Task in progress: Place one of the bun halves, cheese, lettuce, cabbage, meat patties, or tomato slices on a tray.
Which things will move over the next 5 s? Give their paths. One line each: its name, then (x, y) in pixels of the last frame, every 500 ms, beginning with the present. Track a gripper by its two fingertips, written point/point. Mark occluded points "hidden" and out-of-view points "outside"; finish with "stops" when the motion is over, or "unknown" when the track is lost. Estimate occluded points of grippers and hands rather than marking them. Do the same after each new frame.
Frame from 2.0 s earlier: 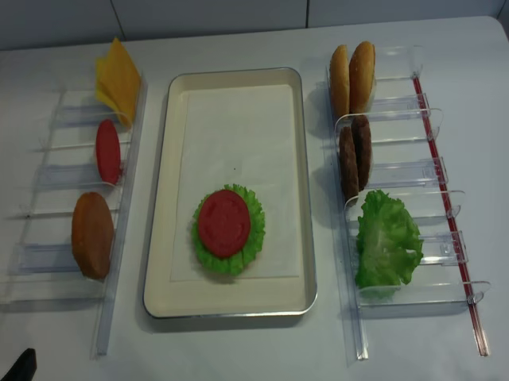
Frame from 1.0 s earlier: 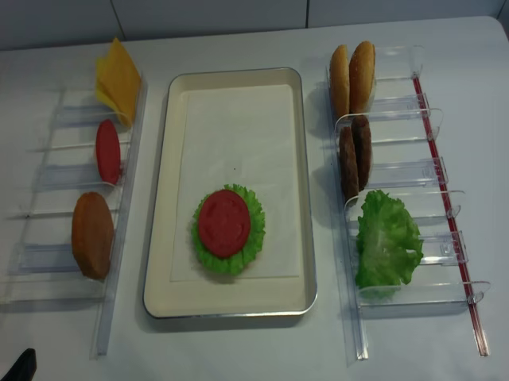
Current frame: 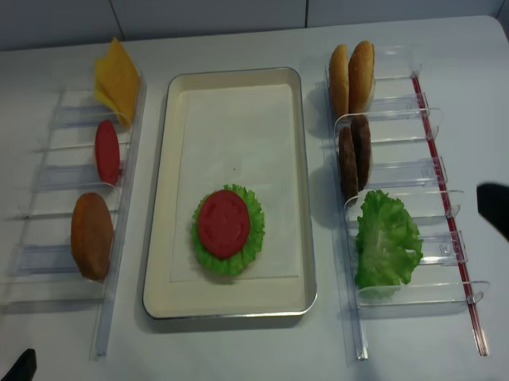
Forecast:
brown meat patty: (348, 163) (348, 163) (348, 163) (348, 163) (348, 163) (348, 163) (349, 162) (351, 161) (355, 132) (307, 127) (268, 150)
right gripper: (478, 192)/(482, 187) (408, 142)/(421, 141) (341, 155)/(370, 157) (321, 159)/(355, 154) (320, 161)/(355, 157) (328, 160)/(355, 157) (340, 153)/(355, 152) (342, 148)/(358, 147) (349, 113)/(365, 112) (302, 111)/(318, 113) (264, 131)/(278, 135)

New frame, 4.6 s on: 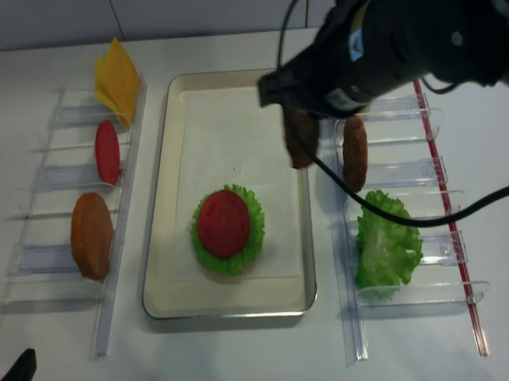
brown meat patty: (301, 127) (264, 153) (227, 179) (207, 197) (209, 203) (215, 216) (220, 213) (224, 216) (228, 219) stops
right gripper: (295, 112)/(311, 113) (260, 134)/(273, 137) (225, 155)/(236, 161) (208, 171)/(216, 178) (211, 178)/(219, 185) (216, 191)/(222, 197) (222, 188)/(228, 195) (224, 192)/(235, 198) (223, 196)/(246, 203) (272, 162)/(298, 172) (330, 121)/(359, 135)

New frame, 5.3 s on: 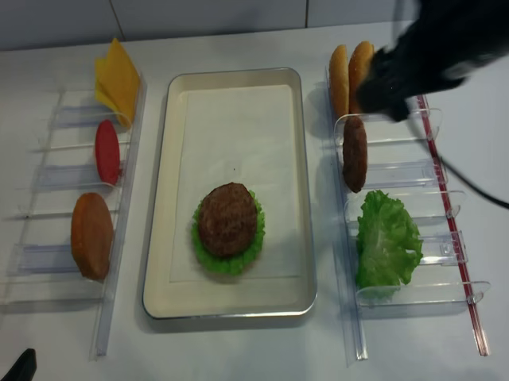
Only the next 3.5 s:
right gripper: (363, 98)/(393, 113) (461, 134)/(468, 147) (498, 267)/(502, 263) outside outside outside outside outside

